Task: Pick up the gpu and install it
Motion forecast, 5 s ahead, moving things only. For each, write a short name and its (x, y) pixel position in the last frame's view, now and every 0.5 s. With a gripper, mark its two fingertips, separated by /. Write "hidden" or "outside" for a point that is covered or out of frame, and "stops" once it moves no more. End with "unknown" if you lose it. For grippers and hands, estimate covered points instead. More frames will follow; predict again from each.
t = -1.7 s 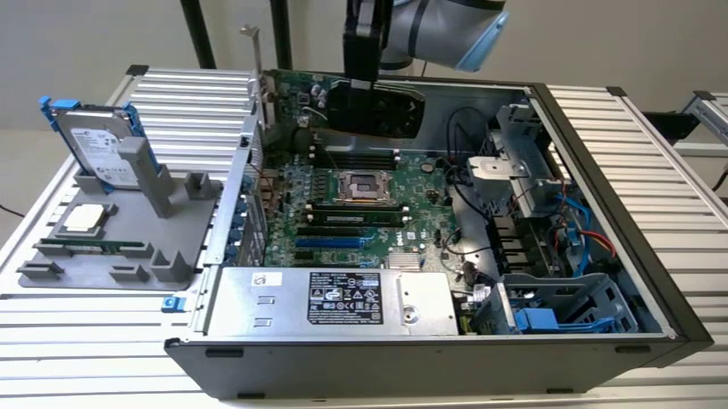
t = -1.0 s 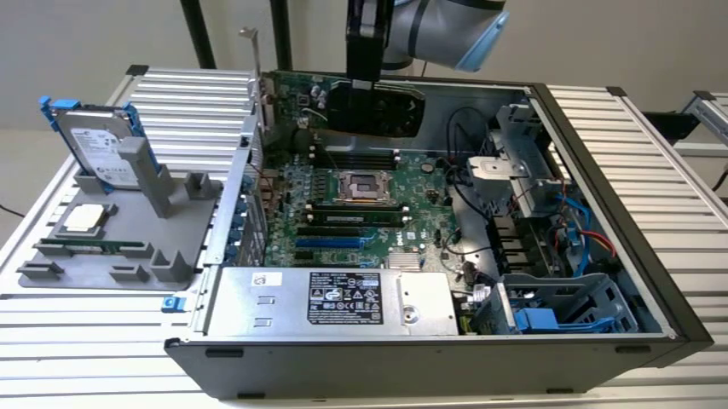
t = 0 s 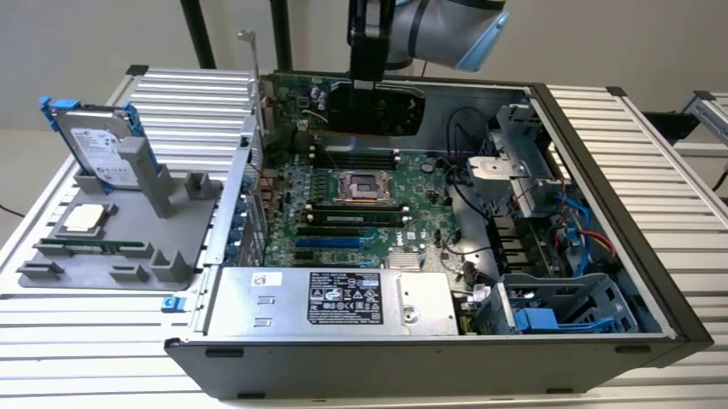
green graphics card with black cooler: (339, 105) (339, 105) (339, 105) (339, 105) (339, 106) (339, 106) (340, 107) (344, 109) (350, 110) (355, 110) (357, 110)
gripper: (360, 103)/(360, 103) (360, 103)/(360, 103) (360, 103)/(360, 103) (360, 103)/(360, 103) (360, 103)/(360, 103) (360, 103)/(360, 103) (361, 104)/(361, 104) (366, 106)/(366, 106) (372, 107)/(372, 107) (377, 108)/(377, 108) (379, 109)/(379, 109)

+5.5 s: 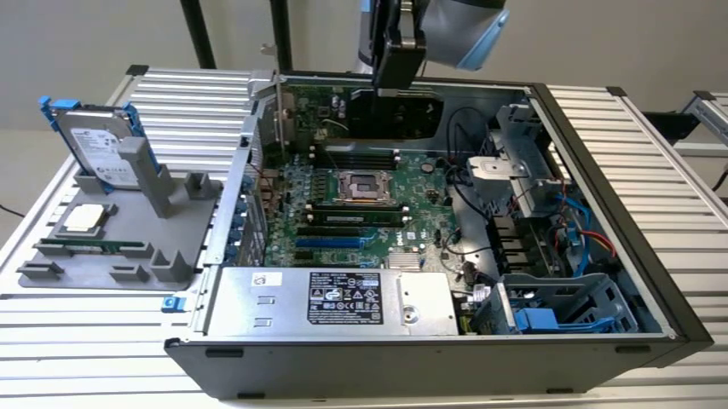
green graphics card with black cooler: (358, 110) (361, 112) (365, 113) (370, 115) (375, 116) (379, 118) (380, 119) (380, 120) (380, 121) stops
gripper: (379, 109)/(379, 109) (382, 110)/(382, 110) (387, 111)/(387, 111) (391, 112)/(391, 112) (396, 114)/(396, 114) (399, 115)/(399, 115) (400, 115)/(400, 115) (400, 116)/(400, 116) (400, 118)/(400, 118) (399, 122)/(399, 122) (398, 126)/(398, 126)

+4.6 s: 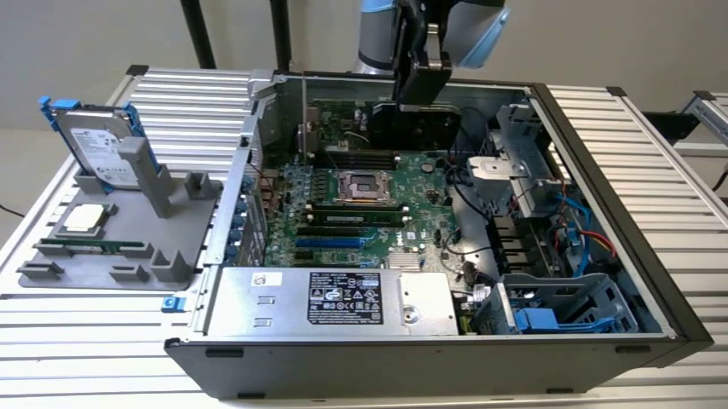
green graphics card with black cooler: (379, 124) (379, 127) (378, 130) (378, 131) (378, 132) (378, 134) (378, 136) (377, 138) stops
gripper: (399, 122)/(399, 122) (398, 127)/(398, 127) (397, 130)/(397, 130) (397, 132)/(397, 132) (397, 132)/(397, 132) (396, 133)/(396, 133) (396, 135)/(396, 135) (396, 137)/(396, 137) (395, 139)/(395, 139) stops

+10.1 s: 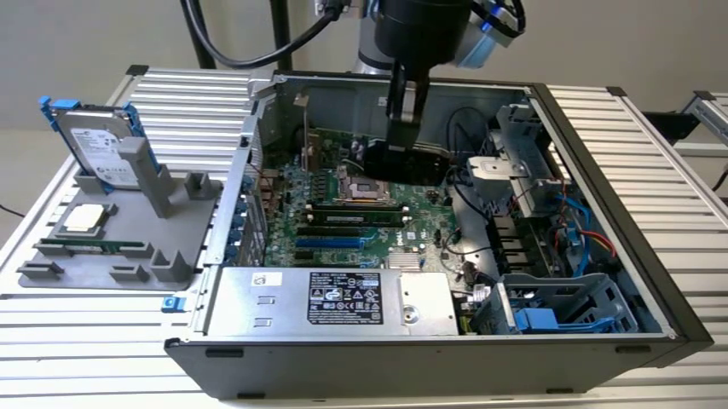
green graphics card with black cooler: (374, 158) (374, 160) (374, 161) (374, 162) (374, 162) (374, 163) (373, 166) (371, 170) (365, 175) (357, 180) (349, 185)
gripper: (392, 157)/(392, 157) (391, 159)/(391, 159) (391, 161)/(391, 161) (391, 162)/(391, 162) (391, 162)/(391, 162) (391, 162)/(391, 162) (390, 164)/(390, 164) (387, 168)/(387, 168) (385, 173)/(385, 173) (380, 178)/(380, 178) (369, 183)/(369, 183)

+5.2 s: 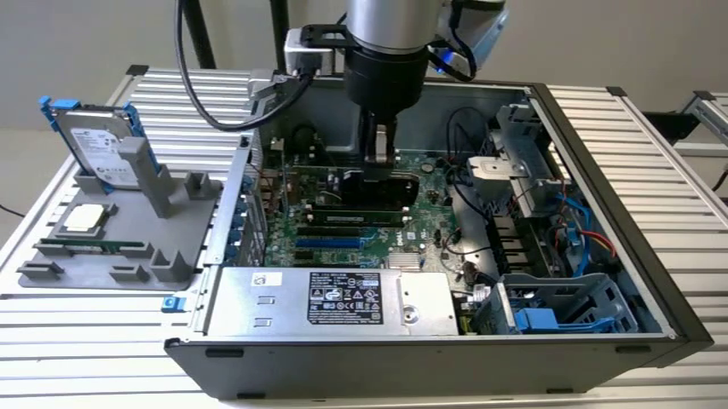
green graphics card with black cooler: (346, 187) (340, 195) (335, 202) (331, 208) (326, 212) (320, 217) (316, 221) (313, 222) stops
gripper: (365, 186)/(365, 186) (360, 193)/(360, 193) (356, 200)/(356, 200) (352, 208)/(352, 208) (348, 212)/(348, 212) (343, 217)/(343, 217) (340, 220)/(340, 220) (338, 222)/(338, 222) stops

